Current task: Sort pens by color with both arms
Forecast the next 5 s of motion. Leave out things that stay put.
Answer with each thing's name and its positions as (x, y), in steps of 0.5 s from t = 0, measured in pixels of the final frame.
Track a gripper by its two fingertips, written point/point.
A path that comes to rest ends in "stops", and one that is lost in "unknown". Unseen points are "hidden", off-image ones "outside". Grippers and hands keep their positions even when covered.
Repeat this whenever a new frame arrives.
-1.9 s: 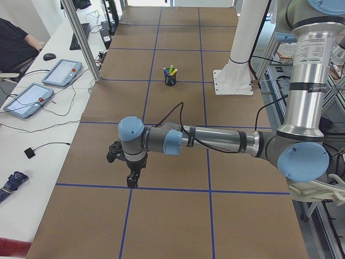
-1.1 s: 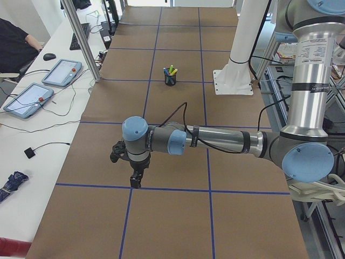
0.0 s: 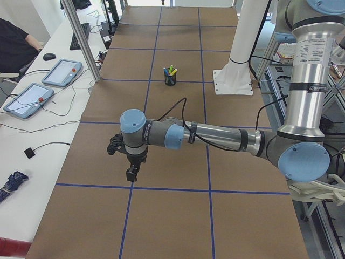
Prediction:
robot's left gripper: (134, 179)/(143, 162) (133, 175)/(142, 159) (133, 173)/(142, 156) (133, 172)/(142, 155) (133, 169)/(142, 153) (128, 160)/(138, 146) (129, 159)/(139, 144) (131, 156)/(141, 141) stops
robot's right gripper: (163, 6)/(163, 1) (157, 13)/(155, 7) (153, 23)/(153, 18) (156, 36)/(157, 31) (159, 45)/(160, 40) (161, 50)/(162, 46) (159, 57)/(161, 53) (162, 66)/(164, 61) (165, 69)/(167, 64) stops

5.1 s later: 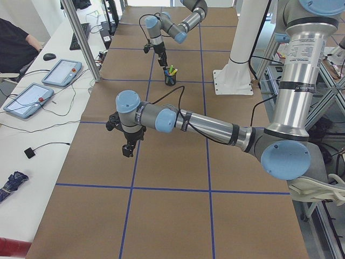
blue marker: (169, 76) (169, 76) (169, 76) (169, 76) (169, 76) (169, 75) (162, 68) (154, 58) (139, 49) (128, 51) (125, 55)
robot's right gripper: (166, 70)/(167, 66) (165, 71)/(166, 68) (165, 72)/(166, 69) (166, 72)/(167, 69) (166, 72)/(167, 70) (165, 70)/(166, 69) (162, 61)/(163, 60) (154, 50)/(154, 49) (140, 41)/(140, 41) (129, 43)/(130, 42) (128, 51)/(129, 50)

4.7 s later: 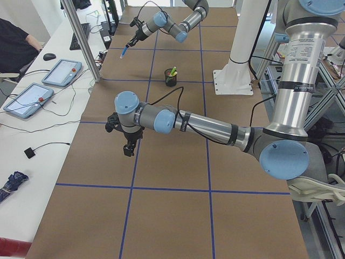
blue marker: (124, 52) (126, 58) (127, 60) (128, 62) (129, 64) (129, 64) (129, 64) (130, 67) (132, 71) hidden hidden
robot's left gripper: (132, 154)/(140, 138) (128, 156)/(136, 141) (126, 159)/(134, 143) (125, 158)/(133, 142) (126, 153)/(133, 137) (127, 147)/(133, 132) (126, 145)/(133, 130) (126, 145)/(132, 130) (126, 145)/(133, 130) (123, 140)/(131, 125) (122, 120)/(128, 107)
robot's right gripper: (127, 47)/(128, 46) (130, 54)/(130, 52) (132, 58)/(133, 57) (132, 59)/(133, 58) (134, 60)/(134, 59) (134, 61)/(134, 59) (134, 61)/(134, 59) (133, 62)/(134, 60) (132, 63)/(134, 60) (131, 65)/(134, 58) (125, 57)/(128, 52)

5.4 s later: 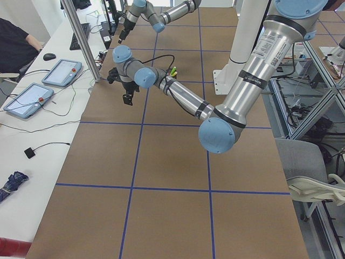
robot's left gripper: (132, 104)/(138, 92) (144, 89)/(152, 79) (151, 78)/(160, 69) (156, 76)/(163, 66) (159, 78)/(164, 68) (164, 77)/(168, 67) (166, 77)/(168, 69) (166, 77)/(168, 70) (167, 78)/(169, 72) (170, 78)/(171, 72) (171, 78)/(173, 73)
robot's right gripper: (120, 43)/(123, 40) (120, 35)/(124, 33) (122, 36)/(126, 34) (123, 37)/(128, 34) (124, 37)/(128, 34) stops

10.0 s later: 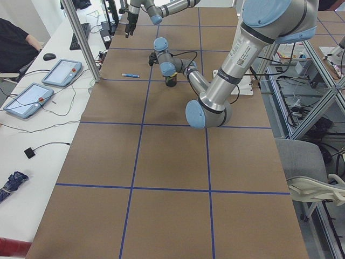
white marker with red cap: hidden hidden (168, 68) (156, 60) (139, 54) (130, 54) (128, 60) (127, 65) stops
robot's left gripper: (169, 76)/(169, 74) (167, 72)/(167, 70) (164, 64)/(164, 61) (153, 54)/(153, 52) (139, 49)/(140, 46) (131, 51)/(131, 49) (131, 58)/(132, 56) (133, 65)/(134, 63) stops

